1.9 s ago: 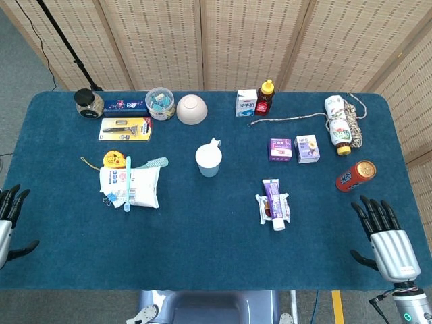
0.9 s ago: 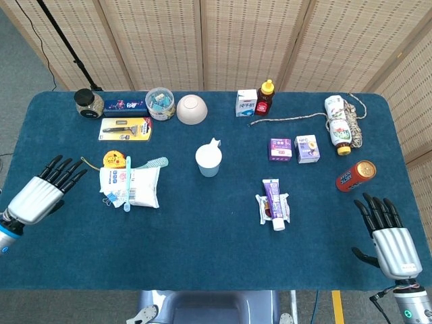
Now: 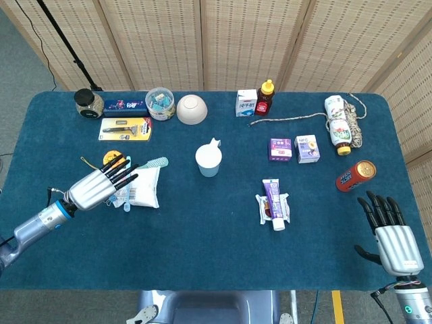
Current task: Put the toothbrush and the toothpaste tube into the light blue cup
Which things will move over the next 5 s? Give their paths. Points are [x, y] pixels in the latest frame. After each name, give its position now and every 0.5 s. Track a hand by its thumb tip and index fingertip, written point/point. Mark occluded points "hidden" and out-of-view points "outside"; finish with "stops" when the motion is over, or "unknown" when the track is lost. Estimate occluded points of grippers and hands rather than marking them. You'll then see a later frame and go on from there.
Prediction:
light blue toothbrush: [128, 184] [128, 184] [128, 184] [128, 184] [128, 184] [127, 182] [132, 178] [151, 169] [180, 162] [211, 157] [217, 154]
left robot hand: [116, 194]/[138, 176] [112, 192]/[126, 178] [115, 191]/[128, 177] [121, 189]/[133, 178] [125, 189]/[136, 179] [124, 187]/[135, 178] [129, 182]/[137, 174] [145, 178]/[155, 165] [173, 174]/[183, 159] [207, 168]/[213, 157] [217, 161]/[217, 149]

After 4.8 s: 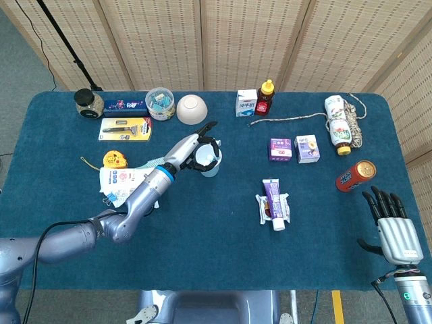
purple toothpaste tube: [274, 205] [274, 205] [274, 205] [274, 205] [274, 205] [274, 205] [274, 205] [275, 205] [278, 204] [272, 195] [266, 170]
white snack packet: [273, 209] [273, 209] [273, 209] [273, 209] [273, 209] [273, 209] [273, 209] [275, 209] [282, 209] stops
left robot hand: [215, 163]/[217, 155] [217, 159]/[217, 137] [197, 156]/[199, 118] [111, 169]/[112, 129] [38, 195]/[32, 154] [41, 211]/[34, 169] [48, 213]/[43, 172] [48, 212]/[43, 172] [50, 213]/[45, 173] stops
right robot hand: [358, 240]/[362, 192] [359, 239]/[364, 192] [357, 239]/[360, 192] [353, 233]/[347, 188] [337, 229]/[314, 190] [289, 214]/[275, 202] [273, 217]/[258, 207] [276, 216]/[261, 211] [279, 215]/[264, 212] [282, 216]/[263, 201] [277, 189]/[267, 170]

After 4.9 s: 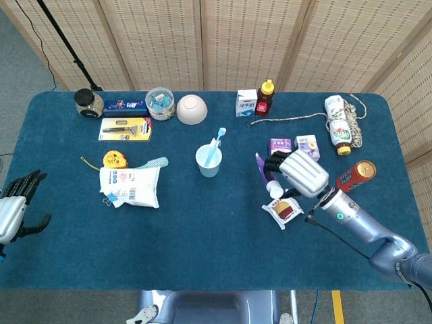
purple toothpaste tube: [268, 177] [260, 144] [232, 141] [219, 146] [217, 151] [216, 152] [216, 155] stops
right robot hand: [281, 196]/[269, 178] [259, 158]/[263, 138] [231, 149]/[237, 132] [215, 151]/[223, 135] [214, 152]/[223, 137] [212, 154]/[221, 139] [213, 158]/[222, 142] [214, 159]/[222, 144] [217, 157]/[218, 142] [222, 156]/[218, 141] [224, 158]/[219, 143]

